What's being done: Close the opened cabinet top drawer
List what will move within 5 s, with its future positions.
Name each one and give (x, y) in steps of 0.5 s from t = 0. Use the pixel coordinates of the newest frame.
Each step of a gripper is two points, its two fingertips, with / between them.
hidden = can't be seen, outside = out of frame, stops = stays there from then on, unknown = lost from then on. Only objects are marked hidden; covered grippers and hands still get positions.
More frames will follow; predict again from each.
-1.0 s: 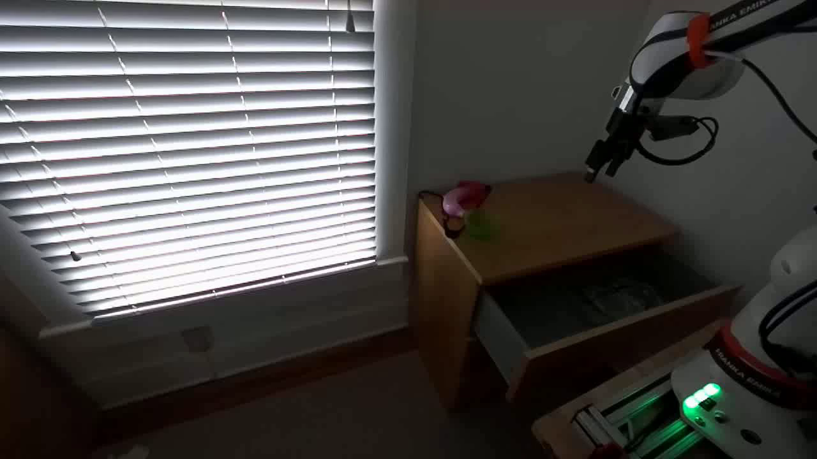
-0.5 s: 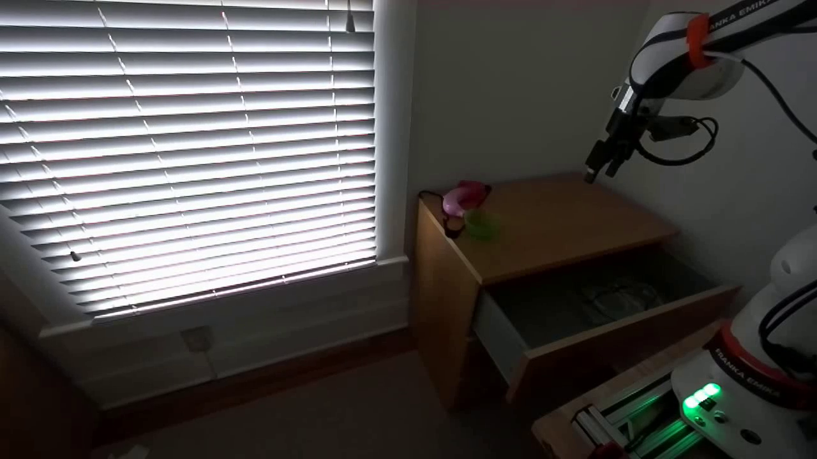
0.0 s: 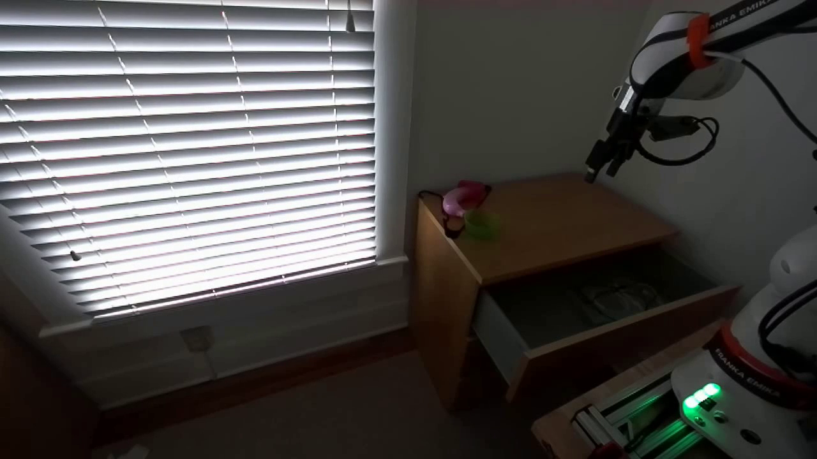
wooden cabinet drawer: (597, 320) (597, 320) (597, 320) (597, 320) (597, 320) (597, 320) (597, 320) (597, 320) (597, 320) (594, 316) (581, 303)
black robot gripper: (588, 181)/(610, 175) (621, 198)/(652, 194) (652, 227)/(693, 229) (675, 253)/(719, 256) (687, 266)/(731, 272) (694, 278)/(738, 283) (703, 296)/(743, 300) (706, 312)/(744, 314) (700, 312)/(737, 316) (692, 308)/(726, 313) (668, 292)/(698, 299)

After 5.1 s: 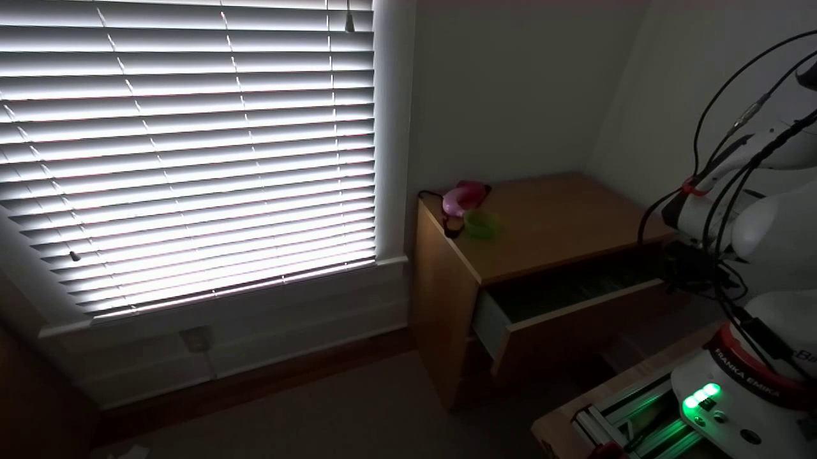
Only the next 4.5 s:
wooden cabinet drawer: (580, 301) (565, 284) (560, 279) (556, 275) stops
black robot gripper: (665, 289)/(694, 297) (639, 271)/(668, 282) (627, 268)/(654, 278) (617, 265)/(640, 276) (610, 263)/(632, 274) (614, 263)/(637, 272) (626, 262)/(651, 270) (635, 259)/(663, 265) (610, 218)/(643, 222) (592, 174)/(622, 175)

